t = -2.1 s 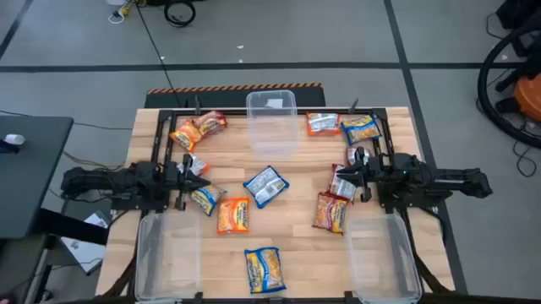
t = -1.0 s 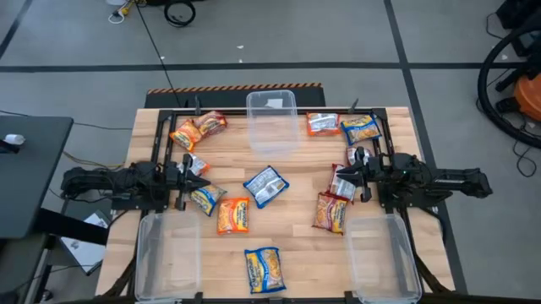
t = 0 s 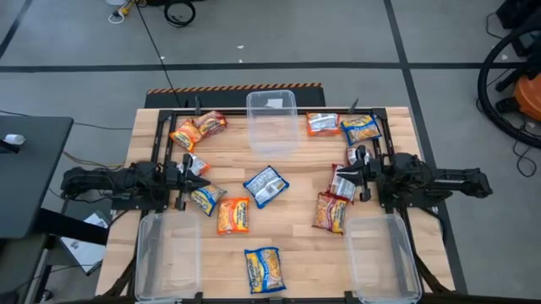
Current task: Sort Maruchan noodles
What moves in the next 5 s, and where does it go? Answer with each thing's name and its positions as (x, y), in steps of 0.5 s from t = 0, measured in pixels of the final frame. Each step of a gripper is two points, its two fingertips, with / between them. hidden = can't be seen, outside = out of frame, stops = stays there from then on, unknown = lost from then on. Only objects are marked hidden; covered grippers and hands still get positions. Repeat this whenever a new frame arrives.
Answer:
dark red noodle packet: (342, 183) (342, 183) (342, 183) (342, 183) (342, 183) (342, 184) (342, 185) (336, 188) (319, 196) (302, 204) (295, 208)
robot's left gripper: (211, 183)/(211, 184) (211, 183)/(211, 184) (210, 182)/(210, 183) (206, 181)/(206, 182) (215, 190)/(214, 190) (222, 199)/(222, 200) (222, 197)/(222, 197) (222, 197)/(222, 198) (241, 197)/(240, 202) (277, 205)/(274, 218) (293, 209)/(290, 222)
robot's right gripper: (336, 174)/(336, 171) (338, 165)/(338, 162) (318, 180)/(318, 180) (308, 195)/(309, 193) (312, 196)/(313, 192) (330, 192)/(332, 186) (332, 194)/(333, 188) (331, 186)/(331, 186) (315, 195)/(315, 195) (300, 211)/(300, 211) (296, 214)/(296, 214)

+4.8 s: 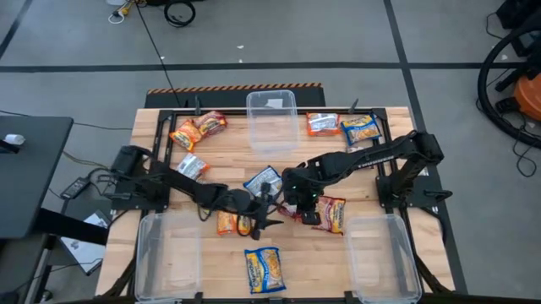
dark red noodle packet: (295, 208) (295, 209) (295, 209) (293, 206) (290, 204) (288, 202) (285, 201) (276, 150) (266, 126) (270, 126) (272, 117)
robot's left gripper: (287, 209)/(284, 222) (297, 211)/(294, 223) (294, 213)/(293, 218) (294, 201)/(294, 206) (294, 197)/(295, 202) (295, 197)/(296, 203) (288, 199)/(288, 206) (244, 198)/(245, 210) (224, 187)/(227, 196) (237, 188)/(238, 196) (238, 166)/(241, 172)
robot's right gripper: (298, 214)/(298, 214) (294, 213)/(294, 213) (293, 214)/(293, 211) (305, 208)/(305, 196) (297, 210)/(296, 194) (296, 203)/(297, 191) (300, 201)/(300, 193) (293, 154)/(294, 146) (280, 130)/(280, 123) (279, 128)/(279, 122) (281, 119)/(282, 113)

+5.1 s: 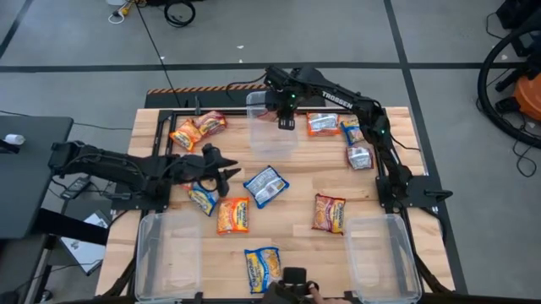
dark red noodle packet: (273, 116) (274, 128) (276, 140) (276, 144) stops
robot's right gripper: (280, 119)/(280, 113) (277, 132)/(277, 126) (280, 146)/(280, 140) (282, 151)/(281, 142) (277, 152)/(276, 143) (275, 149)/(274, 144) (275, 149)/(275, 144) (274, 149)/(274, 143) (276, 144)/(276, 135) (298, 200)/(300, 189) (328, 235)/(332, 225)

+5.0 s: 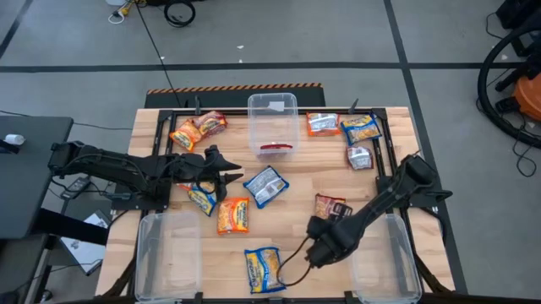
dark red and yellow noodle packet: (329, 214) (329, 214) (325, 209) (320, 202) (317, 198) (316, 195) (310, 196) (304, 183) (294, 168) (284, 154) (273, 140)
robot's left gripper: (242, 168)/(243, 175) (242, 166)/(244, 174) (242, 166)/(244, 174) (242, 166)/(244, 174) (242, 166)/(244, 174) (242, 166)/(244, 174) (242, 166)/(244, 174) (241, 175)/(241, 183) stops
robot's right gripper: (328, 235)/(332, 225) (329, 236)/(332, 224) (327, 227)/(328, 217) (322, 216)/(321, 211) (321, 221)/(320, 210) (319, 212)/(317, 204) (313, 207)/(313, 206) (299, 182)/(299, 182) (279, 127)/(279, 127) (274, 121)/(274, 121) (273, 136)/(273, 135)

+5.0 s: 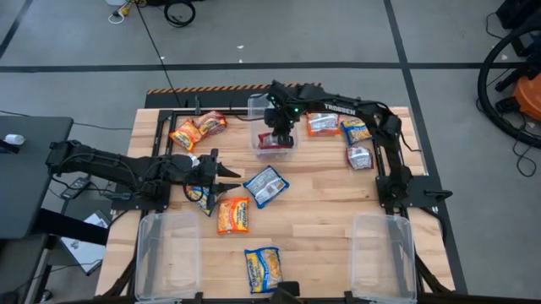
dark red and white noodle packet: (359, 158) (359, 158) (359, 158) (359, 158) (359, 158) (359, 158) (358, 158) (349, 165) (326, 187) (322, 195) (321, 194)
robot's right gripper: (273, 136)/(273, 135) (272, 138)/(272, 135) (274, 132)/(274, 127) (327, 139)/(330, 133) (351, 166)/(358, 159) (353, 164)/(367, 157) (348, 165)/(361, 159) (349, 168)/(355, 165) (320, 195)/(322, 190) (305, 211)/(306, 205) (330, 211)/(331, 205)

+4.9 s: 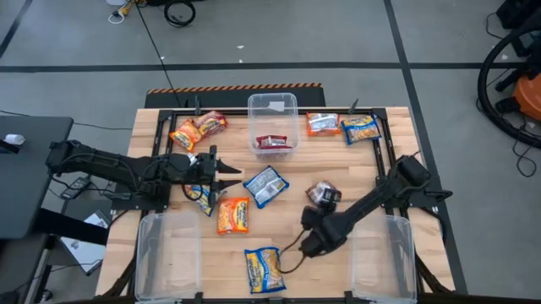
dark red and white noodle packet: (323, 194) (315, 194) (308, 193) (302, 194) (297, 198) (292, 202) (292, 201) (292, 201) (291, 200) (288, 195) (285, 195)
robot's right gripper: (321, 210)/(323, 205) (339, 207)/(341, 201) (320, 189)/(321, 183) (326, 188)/(327, 183) (298, 220)/(297, 214) (305, 222)/(303, 213) (305, 212)/(301, 203) (302, 214)/(297, 204) (305, 207)/(301, 198) (300, 199)/(299, 192) (297, 197)/(297, 196)

